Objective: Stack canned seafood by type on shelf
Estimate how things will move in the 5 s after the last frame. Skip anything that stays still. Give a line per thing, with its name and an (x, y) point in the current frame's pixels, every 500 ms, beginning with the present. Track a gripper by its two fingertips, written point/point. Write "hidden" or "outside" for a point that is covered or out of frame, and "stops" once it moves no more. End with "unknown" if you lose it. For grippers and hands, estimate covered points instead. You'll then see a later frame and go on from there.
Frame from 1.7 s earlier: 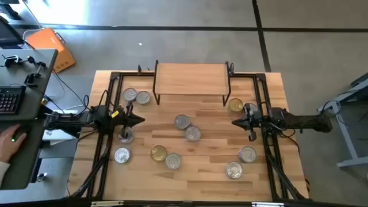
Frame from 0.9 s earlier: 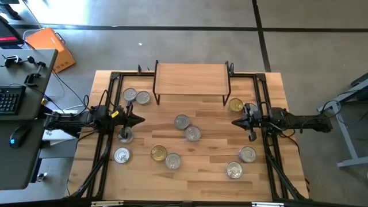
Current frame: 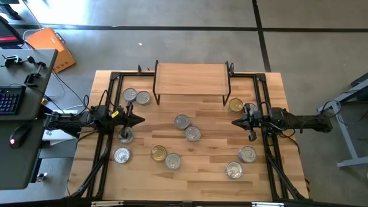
robot's right gripper: (232, 123)/(232, 123) (232, 123)/(232, 123) (232, 123)/(232, 123) (249, 120)/(249, 120) (220, 112)/(220, 112) (201, 138)/(200, 133) (192, 144)/(191, 139) (192, 141)/(192, 140) (194, 144)/(194, 144) (194, 146)/(194, 146) (196, 145)/(195, 140)

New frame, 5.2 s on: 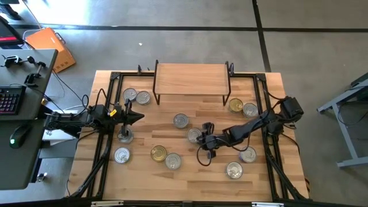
silver can with light blue label: (194, 136) (198, 131) (197, 129) (195, 130) (194, 130) (194, 129) (194, 128) (194, 127) (193, 128) (191, 129) (195, 129)
robot's left gripper: (144, 116)/(144, 116) (144, 116)/(144, 116) (144, 116)/(144, 116) (145, 116)/(145, 116) (145, 119)/(145, 119) (150, 125)/(150, 125) (154, 125)/(154, 126) (166, 124)/(165, 129) (182, 128)/(179, 135) (187, 127)/(183, 133) (186, 126)/(183, 133)
robot's right gripper: (199, 142)/(199, 138) (200, 138)/(200, 138) (198, 135)/(198, 135) (196, 135)/(196, 135) (202, 140)/(201, 132) (199, 138)/(198, 133) (196, 135)/(196, 135) (194, 132)/(194, 132) (192, 133)/(192, 133) (188, 130)/(188, 130) (190, 134)/(190, 134)

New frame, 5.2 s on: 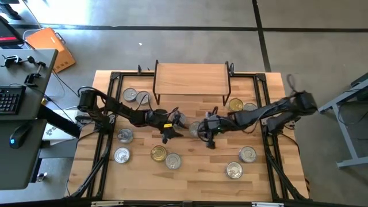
silver can with light blue label: (196, 129) (197, 128) (198, 125) (198, 127) (197, 130) (198, 131) (201, 130) (205, 128) (207, 114) (209, 97) (211, 79)
robot's left gripper: (187, 129)/(184, 136) (198, 128)/(194, 135) (194, 126)/(191, 131) (193, 130)/(193, 130) (194, 135)/(194, 135) (196, 136)/(196, 136) (197, 136)/(197, 136) (185, 131)/(185, 133) (183, 134)/(183, 135) stops
robot's right gripper: (199, 135)/(199, 133) (207, 141)/(208, 138) (208, 141)/(208, 139) (208, 146)/(208, 143) (207, 147)/(207, 143) (206, 142)/(204, 132) (199, 139)/(198, 132) (203, 136)/(203, 132) (203, 97)/(203, 92) (208, 85)/(209, 78) (208, 82)/(212, 74)

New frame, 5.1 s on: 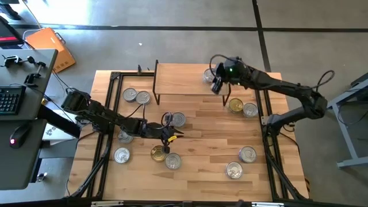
silver can with light blue label: (211, 76) (213, 74) (216, 72) (218, 70) stops
silver pull-tab can: (178, 120) (178, 120) (178, 120) (178, 120) (179, 120) (180, 121) (181, 124) (184, 115) (192, 82) (192, 73) (193, 72)
robot's left gripper: (184, 134)/(183, 136) (185, 134)/(185, 135) (184, 134)/(184, 136) (177, 135)/(177, 137) (184, 122)/(184, 127) (182, 129)/(182, 129) (182, 132)/(182, 132) (183, 126)/(183, 126) (193, 86)/(193, 86) (193, 80)/(193, 80) (195, 77)/(195, 79)
robot's right gripper: (209, 78)/(213, 73) (216, 73)/(217, 72) (213, 68)/(214, 67) (198, 121)/(198, 121) (204, 133)/(204, 132) (202, 128)/(202, 128) stops

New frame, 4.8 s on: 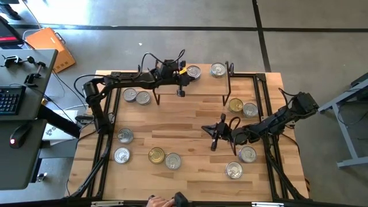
silver can with purple label: (173, 161) (173, 161) (173, 161) (174, 157) (174, 153) (175, 149) (175, 144) (177, 141) (181, 138) (185, 132) (188, 127)
robot's left gripper: (194, 78)/(194, 79) (193, 74)/(193, 78) (182, 113)/(182, 114) (173, 140)/(173, 140) (167, 155)/(167, 155) (180, 140)/(180, 140) (172, 144)/(172, 144) (185, 131)/(185, 131) (175, 137)/(175, 137) (181, 134)/(181, 134) (174, 122)/(174, 122)
robot's right gripper: (202, 127)/(202, 127) (202, 127)/(202, 127) (202, 128)/(202, 128) (202, 129)/(202, 129) (196, 129)/(196, 129) (194, 128)/(194, 127) (194, 131)/(195, 130) (193, 131)/(194, 130) (193, 131)/(194, 130) (197, 125)/(197, 125) (196, 142)/(196, 141)

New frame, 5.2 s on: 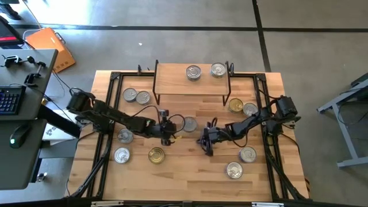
silver can with purple label: (189, 124) (187, 123) (184, 122) (182, 120) (180, 124) (178, 128) (176, 132) (177, 138) (174, 134) (170, 131) (169, 130)
robot's left gripper: (176, 125)/(176, 125) (192, 128)/(191, 133) (180, 126)/(179, 131) (182, 124)/(181, 129) (181, 127)/(181, 127) (180, 128)/(180, 128) (175, 108)/(175, 108) (173, 131)/(173, 131) (172, 139)/(172, 139) (163, 138)/(163, 138) (164, 132)/(164, 132)
robot's right gripper: (197, 142)/(197, 141) (204, 140)/(204, 139) (202, 137)/(202, 136) (201, 136)/(201, 135) (201, 136)/(201, 135) (201, 135)/(201, 134) (201, 135)/(201, 134) (197, 136)/(197, 134) (194, 139)/(194, 131) (181, 134)/(182, 127) (176, 124)/(177, 119)

